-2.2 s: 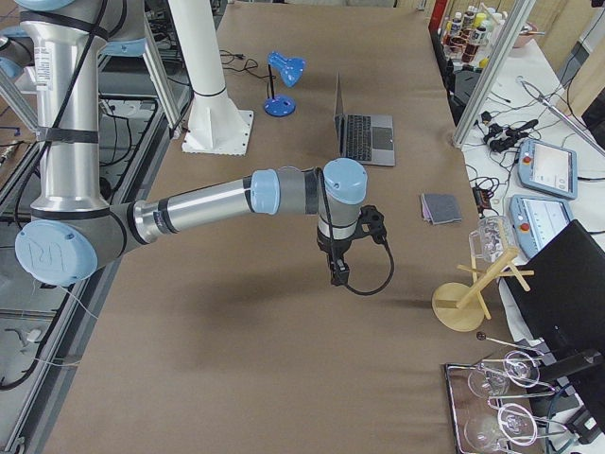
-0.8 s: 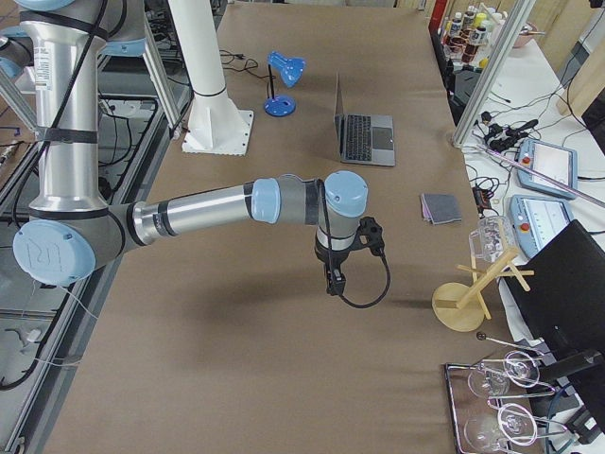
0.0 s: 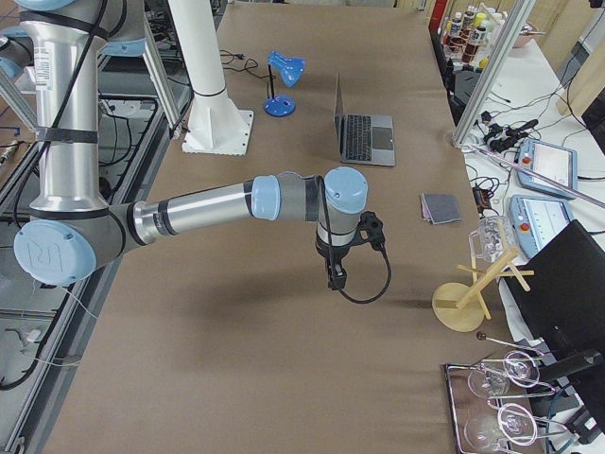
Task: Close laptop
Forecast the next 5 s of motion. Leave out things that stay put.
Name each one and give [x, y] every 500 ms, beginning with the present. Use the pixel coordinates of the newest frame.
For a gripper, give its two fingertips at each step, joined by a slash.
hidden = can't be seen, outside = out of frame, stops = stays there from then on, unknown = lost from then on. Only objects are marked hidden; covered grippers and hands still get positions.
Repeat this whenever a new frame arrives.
robot's left gripper: outside outside outside outside [324, 13]/[326, 17] [313, 41]/[315, 45] [314, 62]/[314, 62] [319, 73]/[319, 73] [325, 78]/[325, 78] [330, 81]/[330, 81] [334, 84]/[334, 84]
robot's right gripper: [323, 253]/[332, 285] [323, 249]/[332, 280] [323, 236]/[331, 267] [318, 182]/[322, 209] [313, 147]/[313, 167] [305, 137]/[305, 147] [307, 133]/[307, 133] [314, 128]/[314, 128] [319, 123]/[319, 123] [327, 122]/[327, 122] [334, 121]/[334, 121]

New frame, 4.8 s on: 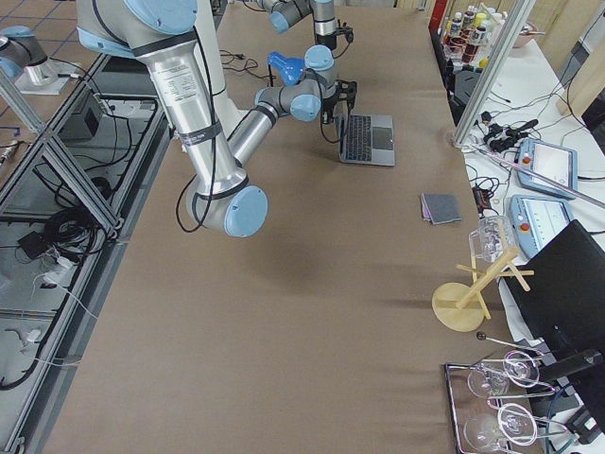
robot's left gripper: [331, 82]/[331, 82] [338, 85]/[338, 85] [353, 85]/[353, 85] [368, 93]/[368, 93] [379, 104]/[379, 104] [384, 112]/[384, 112] [388, 101]/[388, 101] [365, 49]/[365, 49] outside/[340, 2] outside outside
robot's right gripper: [331, 121]/[331, 121] [338, 120]/[338, 120] [349, 119]/[349, 119] [366, 124]/[366, 124] [376, 134]/[376, 134] [378, 146]/[378, 146] [384, 135]/[384, 135] [378, 155]/[378, 155] [333, 229]/[334, 237] [300, 260]/[305, 290] [296, 263]/[302, 295]

